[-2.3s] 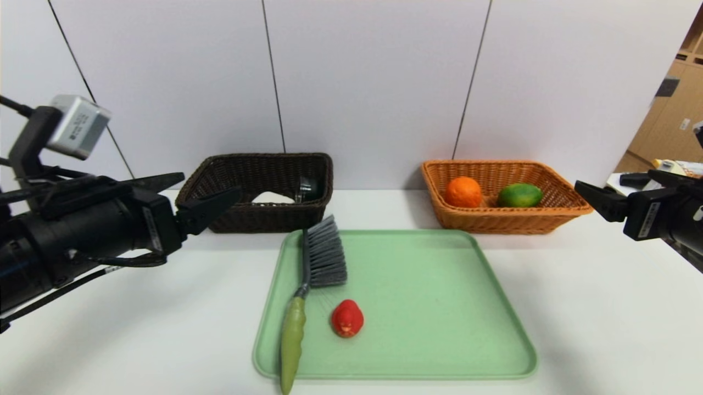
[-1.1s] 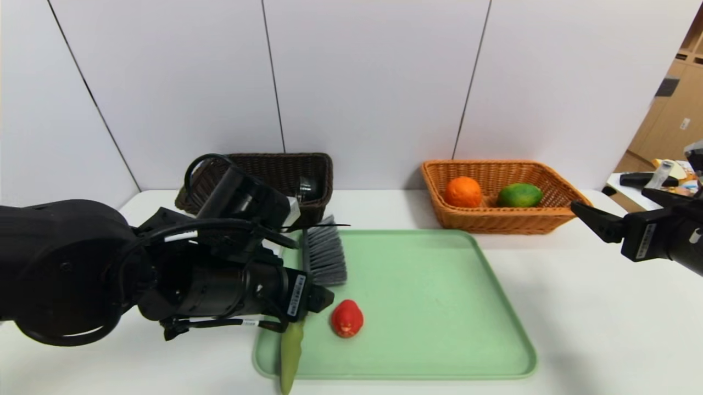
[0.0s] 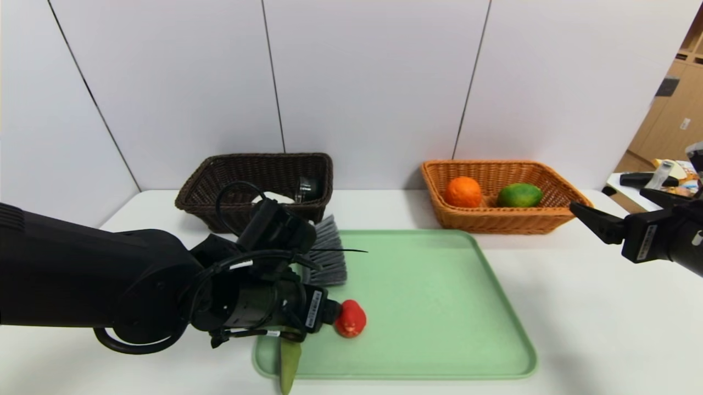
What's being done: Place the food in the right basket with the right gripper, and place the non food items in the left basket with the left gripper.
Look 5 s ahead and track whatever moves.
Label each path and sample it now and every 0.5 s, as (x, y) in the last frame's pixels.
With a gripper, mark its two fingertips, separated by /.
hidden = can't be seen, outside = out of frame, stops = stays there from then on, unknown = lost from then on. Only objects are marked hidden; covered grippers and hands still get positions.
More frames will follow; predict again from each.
green-handled brush: (312, 289) (312, 289) (318, 290) (320, 295) (328, 308) stops
red rubber duck: (349, 318) (345, 312) (361, 326) (364, 328) (364, 331) stops
left gripper: (280, 302)/(341, 312) (293, 302)/(324, 308) (300, 303)/(314, 306) (304, 298)/(316, 301) (296, 268)/(308, 272) (288, 261)/(309, 266) (275, 266)/(326, 285) (275, 296)/(334, 318) (280, 306)/(338, 327) (285, 315)/(342, 337) (293, 324)/(342, 343)
right gripper: (569, 204)/(640, 190) (568, 205)/(639, 190) (566, 206)/(636, 192) (564, 209)/(634, 193) (562, 210)/(630, 196) (561, 211)/(628, 196) (560, 215)/(627, 202) (559, 219)/(626, 204) (558, 221)/(624, 206) stops

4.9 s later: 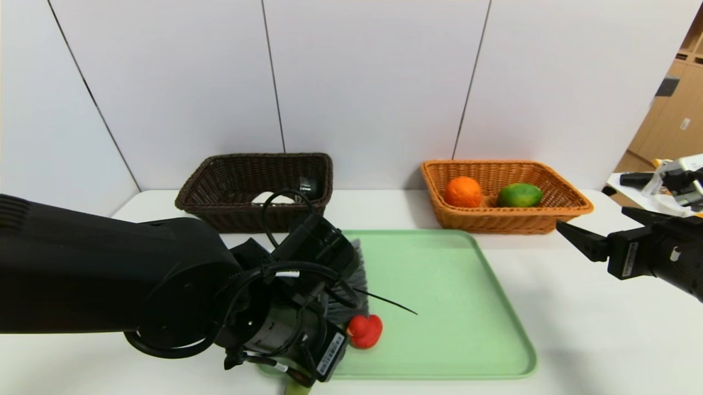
green-handled brush: (331, 312) (334, 317) (329, 309) (308, 272) (285, 231) (256, 180) (250, 154) (259, 160) (261, 169) stops
red rubber duck: (365, 331) (372, 346) stops
left gripper: (288, 323)/(345, 343) (309, 332)/(330, 340) (310, 320)/(324, 327) (289, 275)/(301, 283) (264, 224)/(276, 234) (238, 169)/(245, 182) (236, 143)/(239, 156) (243, 150)/(245, 163) (245, 159)/(247, 171) stops
right gripper: (556, 224)/(622, 208) (556, 224)/(622, 208) (556, 224)/(622, 208) (556, 225)/(622, 210) (557, 226)/(623, 211) (558, 227)/(623, 212) (558, 227)/(623, 214) (560, 216)/(627, 204) (561, 211)/(628, 200) (560, 214)/(627, 203) (559, 217)/(626, 206)

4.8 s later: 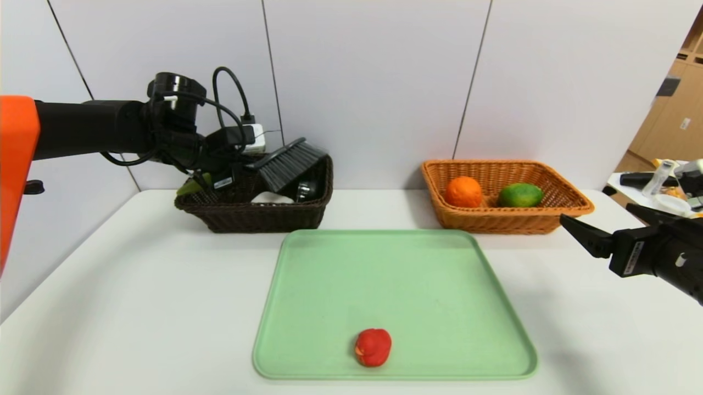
left gripper: (247, 162)/(249, 174) (246, 162)/(250, 175) (234, 155)/(253, 180) (215, 142)/(252, 161) (223, 133)/(263, 146) (244, 160)/(293, 167) (292, 259)/(358, 264) (309, 307)/(374, 314) (326, 331)/(389, 339) (343, 341)/(406, 349) (348, 349)/(409, 360)

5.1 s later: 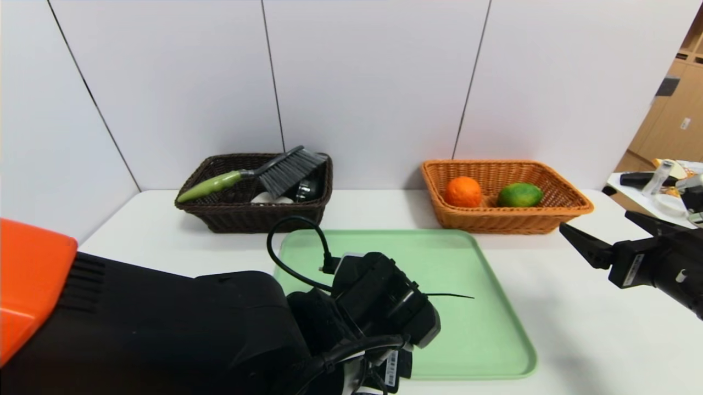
red rubber duck: hidden hidden hidden hidden hidden hidden (238, 155) (240, 173) (244, 189) (250, 191) (252, 191)
left gripper: (348, 350)/(410, 361) (355, 349)/(392, 357) (353, 340)/(385, 348) (335, 300)/(365, 310) (294, 242)/(319, 251) (253, 185)/(274, 192) (229, 155)/(247, 161) (226, 159)/(251, 168) (219, 145)/(253, 154) (216, 113)/(250, 118) (167, 114)/(212, 119)
right gripper: (559, 225)/(625, 213) (559, 223)/(625, 210) (559, 223)/(625, 210) (559, 223)/(625, 210) (557, 223)/(622, 211) (555, 224)/(620, 211) (553, 225)/(617, 213) (551, 226)/(614, 214) (548, 225)/(612, 214) (548, 223)/(612, 211) (569, 209)/(637, 196)

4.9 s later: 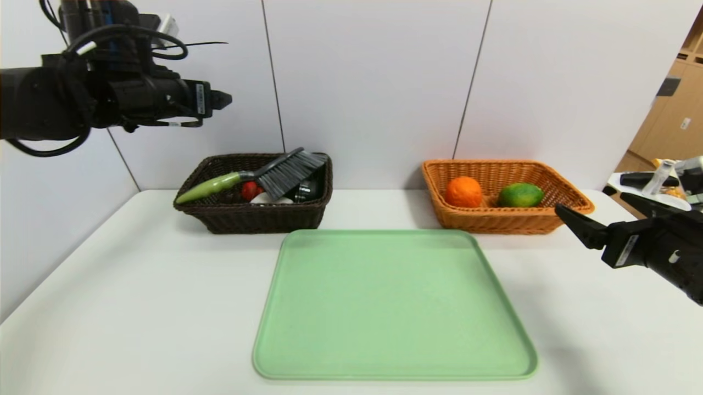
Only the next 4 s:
left gripper: (196, 95)/(232, 99) (87, 165)/(159, 175) (18, 272)/(101, 283) (3, 329)/(83, 335) (0, 370)/(52, 374) outside outside outside outside
right gripper: (555, 206)/(619, 194) (609, 215)/(684, 202) (673, 294)/(702, 281) (692, 359)/(702, 349) outside outside outside outside outside

